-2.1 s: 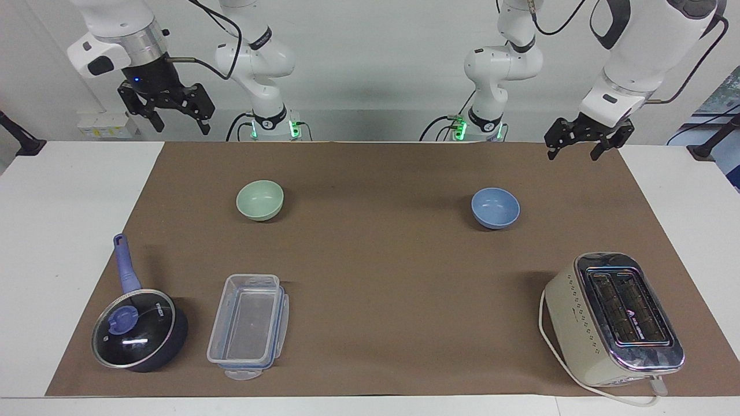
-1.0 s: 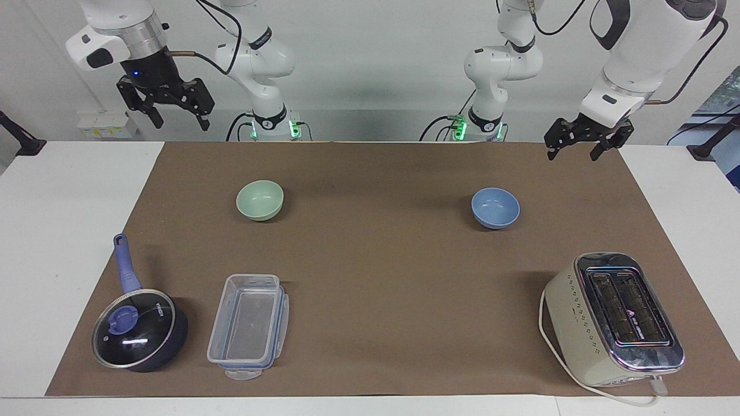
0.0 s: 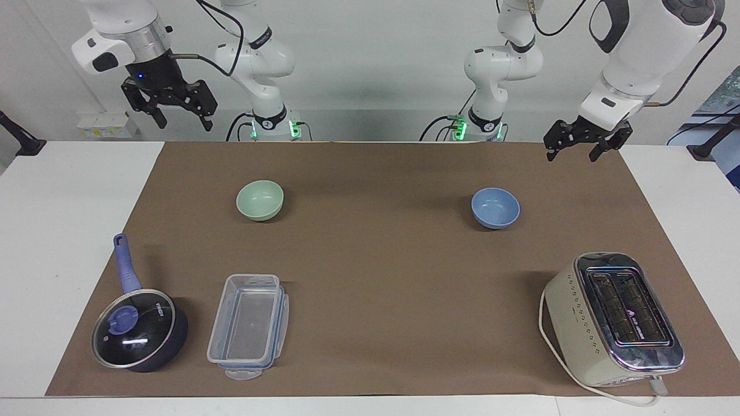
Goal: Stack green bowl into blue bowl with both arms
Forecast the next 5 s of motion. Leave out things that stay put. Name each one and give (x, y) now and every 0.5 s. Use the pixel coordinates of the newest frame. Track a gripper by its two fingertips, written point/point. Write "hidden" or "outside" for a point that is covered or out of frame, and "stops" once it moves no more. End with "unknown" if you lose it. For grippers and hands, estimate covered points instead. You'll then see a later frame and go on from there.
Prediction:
blue bowl: (495, 208) (495, 208) (495, 208) (495, 208) (496, 209) (497, 211) (467, 204) (405, 195) (381, 197) (387, 200) (387, 200)
robot's left gripper: (552, 158)/(592, 157) (553, 179)/(590, 178) (538, 199)/(572, 198) (517, 217)/(548, 217) (509, 225)/(520, 226) (519, 219)/(521, 219) (490, 211)/(492, 211) (424, 205)/(426, 205) (396, 210)/(402, 211) (432, 213)/(463, 213) (500, 202)/(534, 203)
robot's right gripper: (165, 125)/(208, 128) (165, 125)/(208, 128) (166, 125)/(208, 128) (166, 125)/(208, 127) (166, 124)/(208, 127) (166, 124)/(208, 127) (166, 124)/(208, 127) (166, 124)/(207, 127) (166, 124)/(208, 127) (167, 124)/(208, 127) (179, 136)/(218, 139)

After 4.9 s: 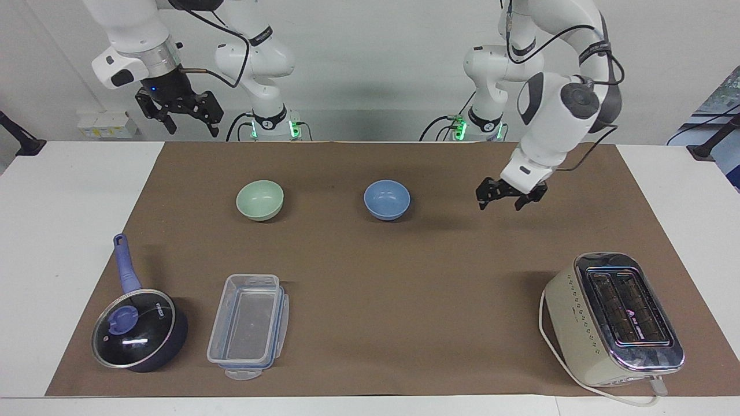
green bowl: (260, 200) (260, 200) (260, 200) (260, 200) (260, 200) (260, 202) (274, 193) (331, 182) (370, 186) (386, 193) (390, 195)
robot's left gripper: (483, 208)/(516, 208) (541, 177)/(579, 179) (547, 167)/(586, 169) stops
robot's right gripper: (175, 131)/(214, 134) (197, 161)/(233, 163) (220, 188)/(251, 190) (227, 201)/(256, 203) (228, 206)/(251, 207) (238, 206)/(243, 206) (245, 196)/(247, 196) (309, 185)/(311, 185) (348, 188)/(350, 188) (362, 195)/(363, 195) (367, 198)/(369, 198)

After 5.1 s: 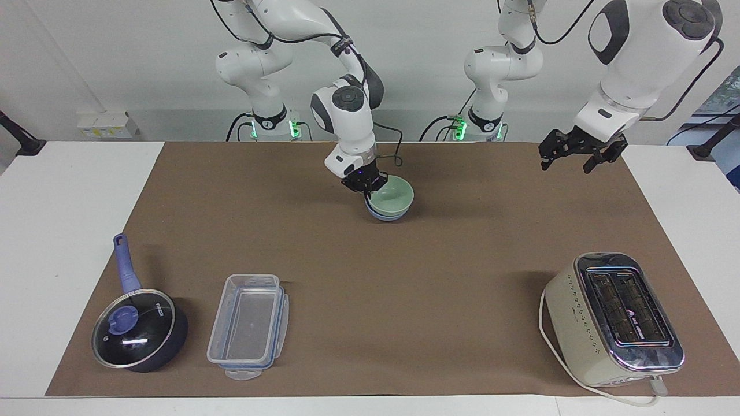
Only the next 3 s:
robot's right gripper: (367, 198)/(369, 198) (360, 196)/(375, 195) (332, 184)/(361, 185) (253, 169)/(290, 171) (191, 137)/(233, 141) (177, 138)/(221, 143) (179, 133)/(221, 138)

